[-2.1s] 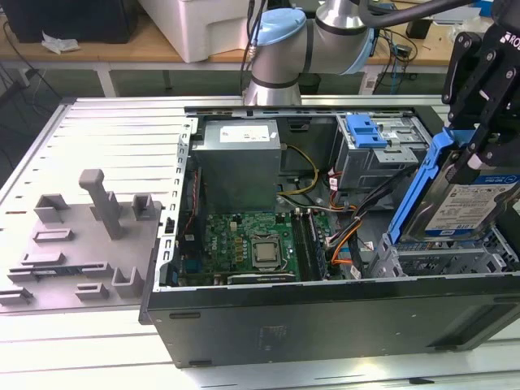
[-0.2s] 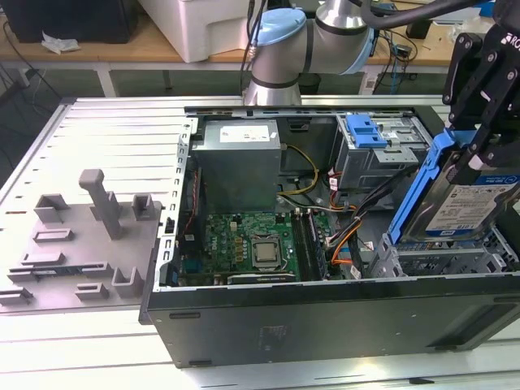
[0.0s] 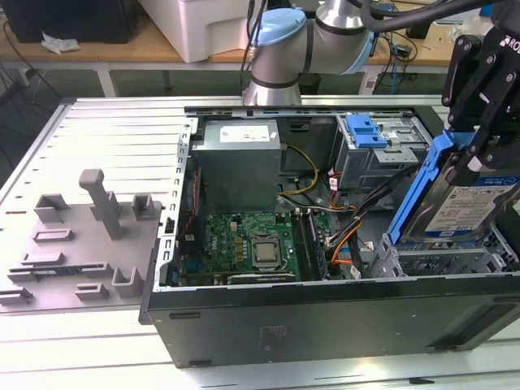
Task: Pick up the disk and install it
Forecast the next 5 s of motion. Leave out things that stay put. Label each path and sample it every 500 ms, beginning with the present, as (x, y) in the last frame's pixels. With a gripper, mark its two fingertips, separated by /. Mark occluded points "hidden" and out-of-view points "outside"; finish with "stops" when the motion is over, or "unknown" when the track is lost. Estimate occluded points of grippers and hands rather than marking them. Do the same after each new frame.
hard disk in blue caddy: (457, 191) (457, 193) (457, 194) (456, 196) (456, 198) (456, 199) (455, 200) (455, 202) (454, 203) stops
gripper: (445, 159)/(457, 179) (444, 161)/(456, 182) (443, 164)/(455, 184) (443, 166)/(455, 186) (443, 167)/(455, 188) (443, 169)/(455, 189) (443, 170)/(455, 191) (443, 172)/(455, 193) (443, 174)/(454, 195) stops

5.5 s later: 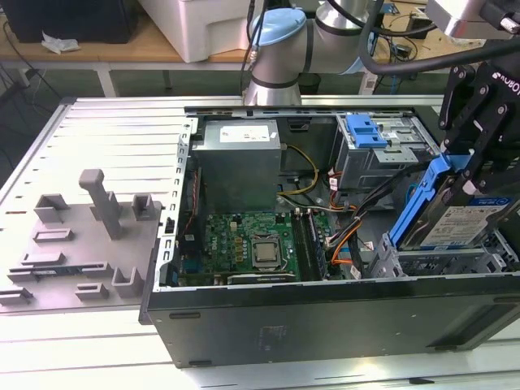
hard disk in blue caddy: (453, 208) (453, 209) (453, 211) (452, 212) (452, 213) (451, 215) (450, 215) (450, 216) (441, 229) (421, 259) (417, 265)
gripper: (442, 179)/(453, 200) (441, 181)/(453, 201) (441, 182)/(453, 203) (440, 184)/(452, 204) (439, 185)/(451, 206) (438, 187)/(450, 208) stops

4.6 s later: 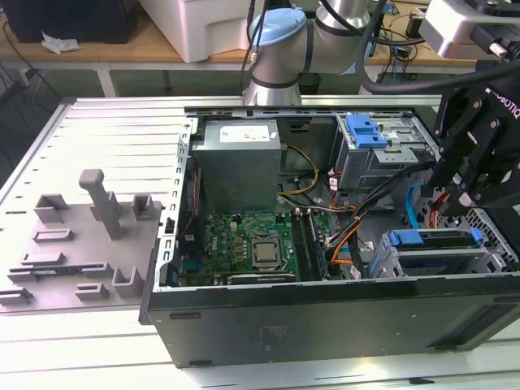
gripper: (437, 185)/(451, 211) (437, 185)/(451, 211) (437, 185)/(451, 211) (437, 185)/(451, 211) (437, 185)/(451, 212) (435, 182)/(449, 207) (434, 175)/(449, 198) (446, 175)/(462, 197) (457, 178)/(474, 199) (460, 172)/(477, 191) (466, 168)/(484, 186)

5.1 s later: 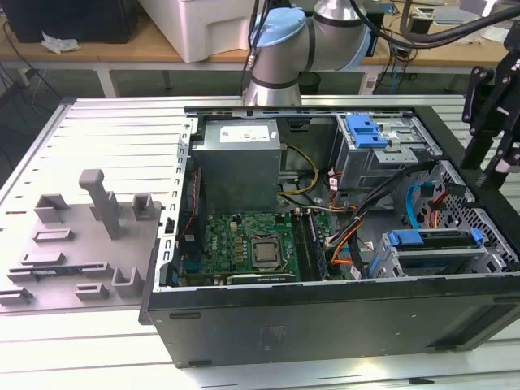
gripper: (469, 168)/(487, 186) (479, 169)/(497, 186) (483, 171)/(502, 188) (483, 172)/(502, 186) (478, 164)/(497, 176) (463, 153)/(480, 162) (460, 150)/(477, 157) (457, 156)/(473, 162) (453, 162)/(469, 169) (451, 167)/(467, 175) (448, 169)/(462, 177)

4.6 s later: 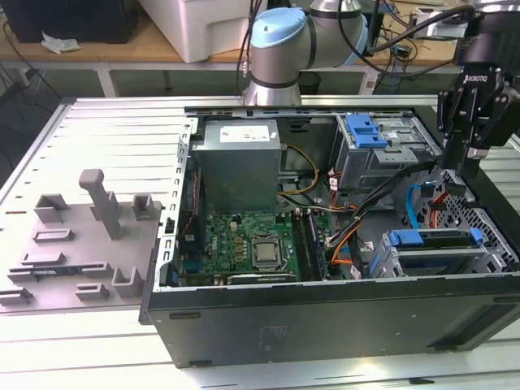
gripper: (451, 168)/(466, 176) (448, 170)/(462, 177) (450, 170)/(464, 178) (451, 172)/(463, 179) (453, 174)/(465, 180) (456, 175)/(469, 180) (453, 178)/(466, 183) (454, 179)/(467, 183) (453, 180)/(467, 185) stops

